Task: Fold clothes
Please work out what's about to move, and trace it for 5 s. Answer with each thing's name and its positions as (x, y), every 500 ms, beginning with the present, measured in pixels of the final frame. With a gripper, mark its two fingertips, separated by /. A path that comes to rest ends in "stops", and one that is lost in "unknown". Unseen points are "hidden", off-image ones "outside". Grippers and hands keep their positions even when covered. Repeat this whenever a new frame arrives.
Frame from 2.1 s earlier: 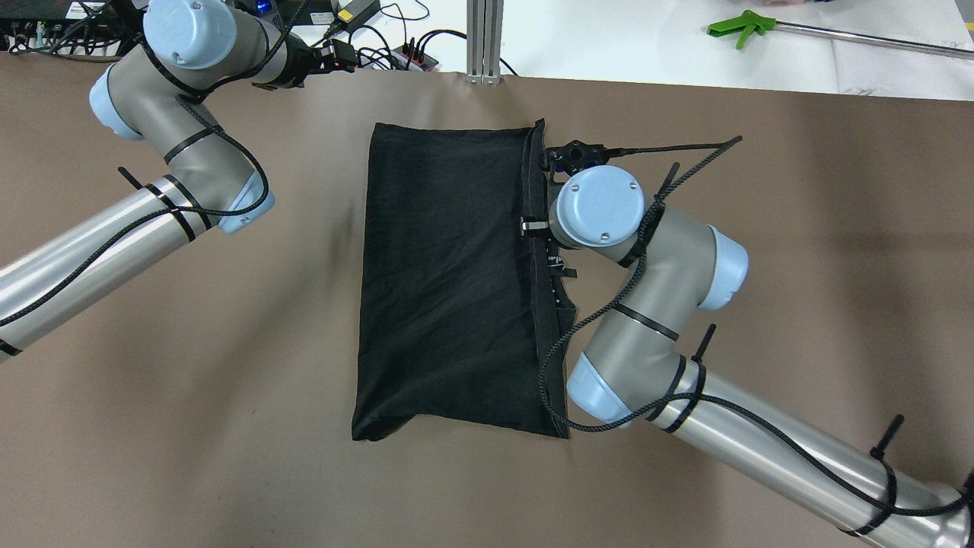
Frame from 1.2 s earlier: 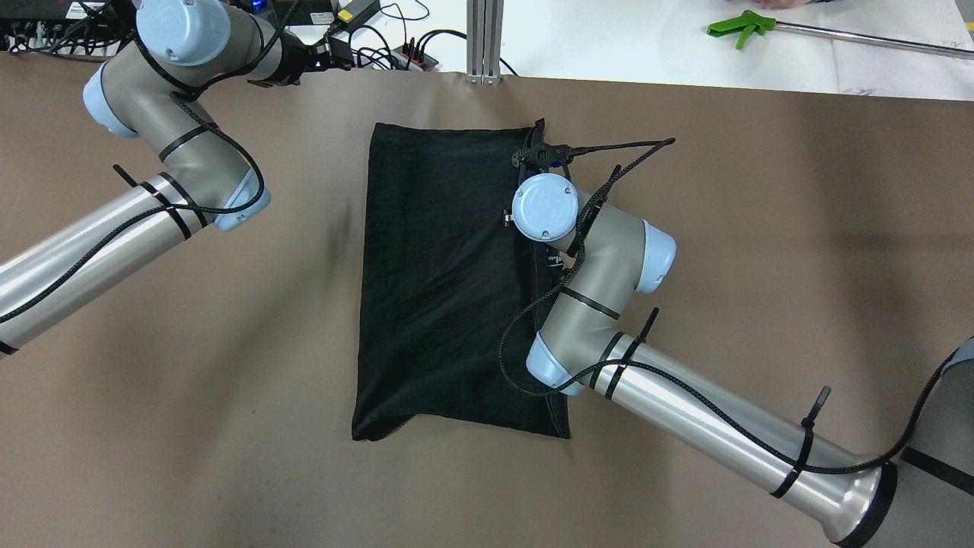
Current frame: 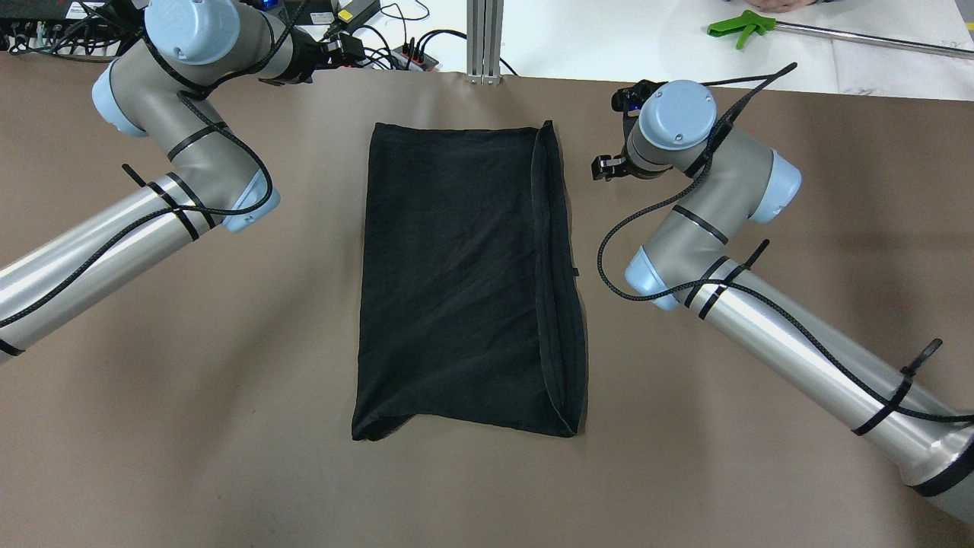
robot's right gripper: (609, 177)/(657, 170) (560, 164)/(609, 156) (522, 165)/(568, 155) (526, 178)/(571, 167) (553, 169)/(598, 159) (579, 155)/(626, 145) (534, 179)/(583, 176) (544, 205)/(591, 202) (553, 210)/(600, 207) (539, 200)/(586, 197) (530, 196)/(576, 192)

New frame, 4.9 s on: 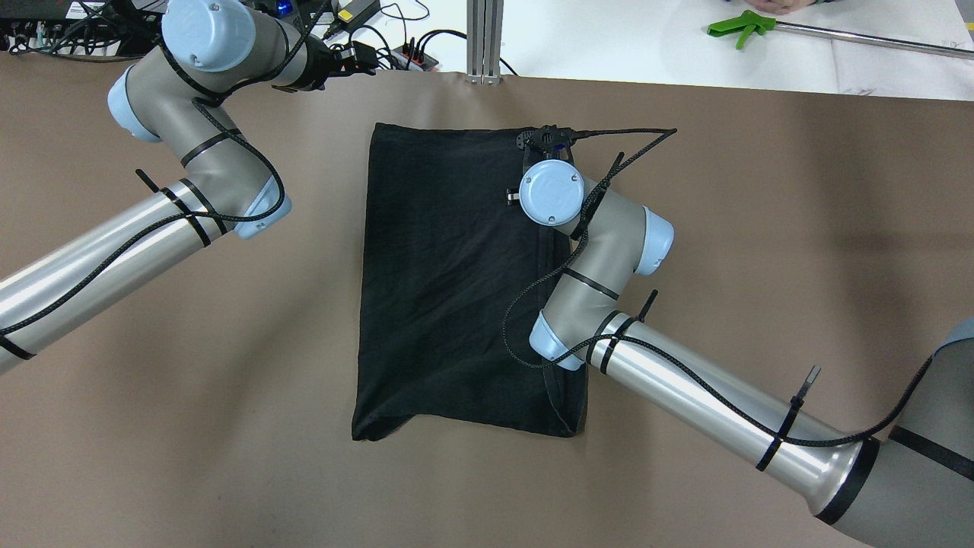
robot's right gripper: (527, 198)/(574, 194) (561, 195)/(607, 188) (587, 202)/(634, 194) (549, 208)/(599, 207) (554, 270)/(603, 271) (581, 292)/(632, 292) (525, 265)/(576, 275) (504, 326)/(551, 342) (529, 352)/(573, 367) (526, 346)/(570, 362) (519, 355)/(566, 372)

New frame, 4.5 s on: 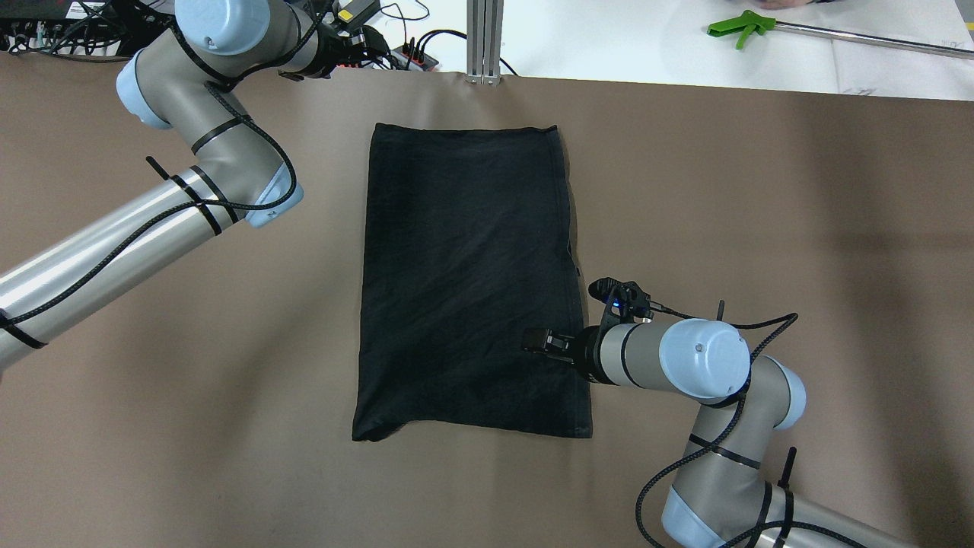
robot's left gripper: (331, 73)/(379, 59) (330, 72)/(378, 58) (331, 75)/(379, 61) (332, 76)/(379, 62) (337, 82)/(384, 68) (337, 88)/(384, 74) (344, 191)/(387, 165) (335, 333)/(377, 308) (334, 401)/(375, 378) (332, 428)/(375, 407) (348, 433)/(381, 417)
robot's right gripper: (526, 345)/(570, 362) (519, 356)/(566, 373) (520, 371)/(566, 387) (505, 366)/(549, 383) (500, 362)/(516, 371) (500, 363)/(504, 365) (504, 365)/(508, 367) (503, 364)/(507, 366) (506, 362)/(510, 364) (511, 359)/(515, 362) (518, 360)/(522, 362)

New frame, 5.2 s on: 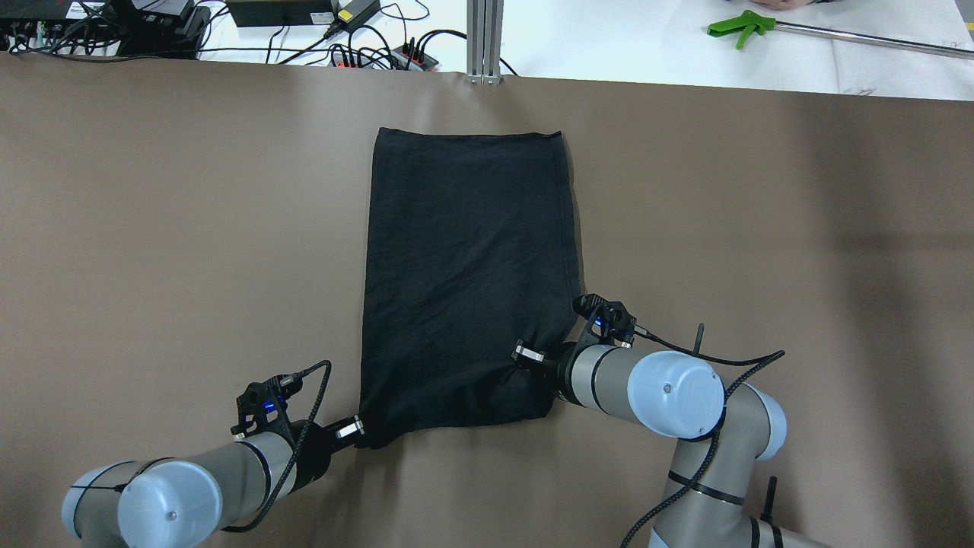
black t-shirt: (472, 285) (472, 285) (472, 285) (472, 285) (472, 285) (473, 286) (484, 298) (514, 351) (524, 351) (526, 311) (525, 303)
robot's left gripper: (355, 430)/(382, 417) (371, 424)/(371, 423) (348, 432)/(381, 415) (367, 432)/(410, 412) (370, 427)/(408, 410) (381, 416)/(400, 407) (404, 410)/(406, 409) (434, 436)/(436, 435) (443, 410)/(445, 409) (442, 268)/(444, 267) (449, 238)/(451, 237)
robot's right gripper: (520, 361)/(524, 363) (521, 362)/(525, 364) (520, 362)/(524, 364) (521, 360)/(524, 362) (521, 360)/(525, 362) (521, 361)/(525, 363) (533, 372)/(537, 374) (562, 458)/(567, 459) (568, 424)/(572, 426) (584, 319)/(588, 322) (570, 286)/(574, 288)

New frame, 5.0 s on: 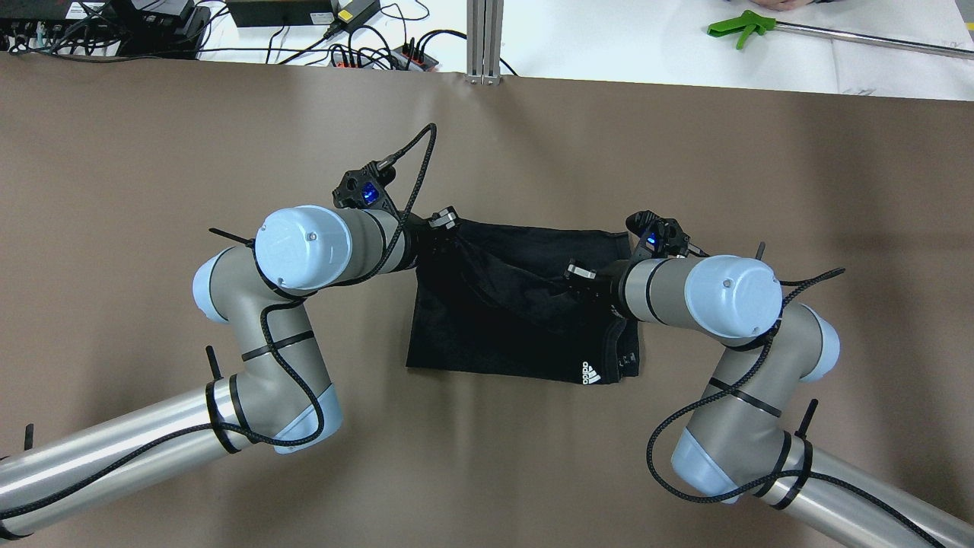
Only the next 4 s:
robot's left gripper: (449, 238)/(451, 237) (444, 243)/(457, 235) (382, 188)/(424, 157) (351, 170)/(393, 141) (338, 177)/(380, 150) (327, 166)/(370, 139) (330, 163)/(373, 136) (283, 136)/(327, 109) (45, 93)/(103, 94)
robot's right gripper: (570, 285)/(574, 288) (569, 270)/(592, 283) (562, 260)/(608, 284) (513, 310)/(562, 333) (493, 300)/(544, 317) (511, 252)/(560, 263) (586, 207)/(634, 208) (651, 173)/(700, 166) (869, 191)/(919, 163)

